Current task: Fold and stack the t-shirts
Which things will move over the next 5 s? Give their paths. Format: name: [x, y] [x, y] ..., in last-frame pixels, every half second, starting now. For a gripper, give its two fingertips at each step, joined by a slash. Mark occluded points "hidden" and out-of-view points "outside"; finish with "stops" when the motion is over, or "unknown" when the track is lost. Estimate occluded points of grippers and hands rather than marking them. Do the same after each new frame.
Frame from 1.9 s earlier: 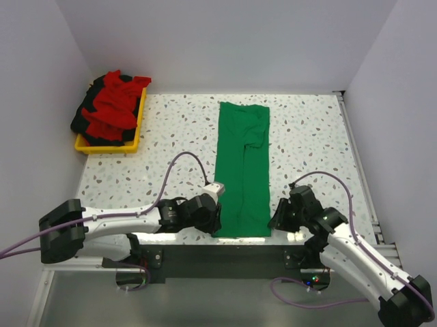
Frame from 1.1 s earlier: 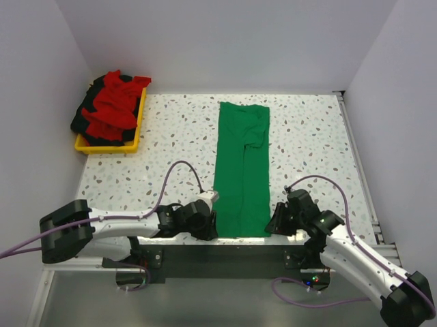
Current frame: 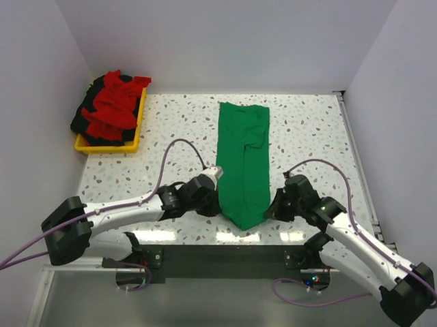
green t-shirt: [243, 164] [243, 153] [243, 147] [243, 146] [244, 146] [244, 145] [243, 145] [242, 145] [240, 151] [226, 173] [224, 176]
robot's left gripper: [220, 210]/[220, 211] [227, 170]/[227, 170] [222, 151]/[222, 151] [224, 146]/[224, 146] [222, 147]/[222, 147] [213, 142]/[223, 141] [232, 144]/[232, 144] [225, 142]/[225, 142] [220, 151]/[220, 151] [201, 179]/[201, 179] [198, 175]/[202, 174]
robot's right gripper: [265, 216]/[265, 216] [257, 177]/[257, 177] [261, 158]/[261, 158] [266, 154]/[266, 154] [267, 151]/[267, 151] [263, 146]/[273, 152] [249, 147]/[256, 148] [247, 144]/[253, 145] [241, 149]/[249, 149] [228, 174]/[236, 174] [232, 169]/[241, 169]

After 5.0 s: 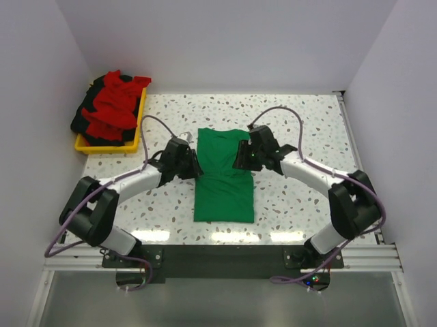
robot's left gripper: [198, 174]/[202, 173] [203, 199]/[209, 199] [200, 209]/[203, 209] [195, 212]/[200, 211] [192, 212]/[198, 211] [189, 219]/[197, 219] [192, 219]/[198, 218] [195, 220]/[197, 219] [196, 223]/[196, 223] [193, 224]/[193, 224] [201, 186]/[201, 186]
robot's right gripper: [233, 167]/[242, 168] [242, 193]/[251, 194] [236, 181]/[244, 182] [246, 181]/[254, 183] [246, 204]/[253, 205] [249, 222]/[256, 224] [249, 222]/[254, 223] [250, 222]/[252, 223] [254, 223]/[254, 223] [257, 224]/[257, 224] [251, 187]/[251, 187]

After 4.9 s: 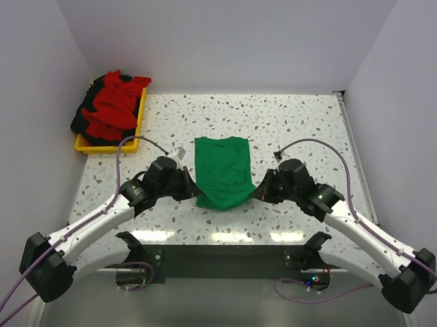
green t-shirt: [223, 173] [225, 159] [221, 150] [221, 150] [222, 150] [224, 151] [224, 151] [224, 151] [231, 154] [272, 172] [314, 190]
robot's left gripper: [201, 192]/[201, 192] [196, 142]/[196, 142] [186, 136]/[192, 132] [191, 124]/[197, 121] [211, 155]/[215, 153] [212, 154]/[215, 153] [209, 145]/[213, 144] [203, 148]/[208, 146] [196, 148]/[200, 147] [197, 155]/[201, 155] [198, 159]/[202, 158]
robot's right gripper: [252, 194]/[252, 194] [245, 134]/[245, 134] [232, 124]/[240, 127] [240, 119]/[251, 123] [226, 154]/[237, 156] [231, 153]/[243, 154] [240, 139]/[254, 139] [239, 143]/[247, 143] [253, 151]/[254, 151] [313, 176]/[313, 176] [346, 202]/[346, 202]

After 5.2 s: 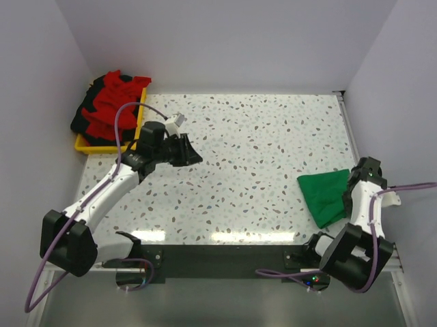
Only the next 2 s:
green t-shirt: [328, 196] [333, 206] stops
robot's left gripper: [198, 159]/[202, 159] [197, 160]/[201, 160] [195, 159]/[200, 159] [184, 162]/[191, 163] [179, 165]/[187, 165]
robot's right gripper: [349, 211]/[349, 212] [348, 204]/[355, 228] [316, 167]/[331, 187] [233, 176]/[257, 178] [226, 172]/[249, 170]

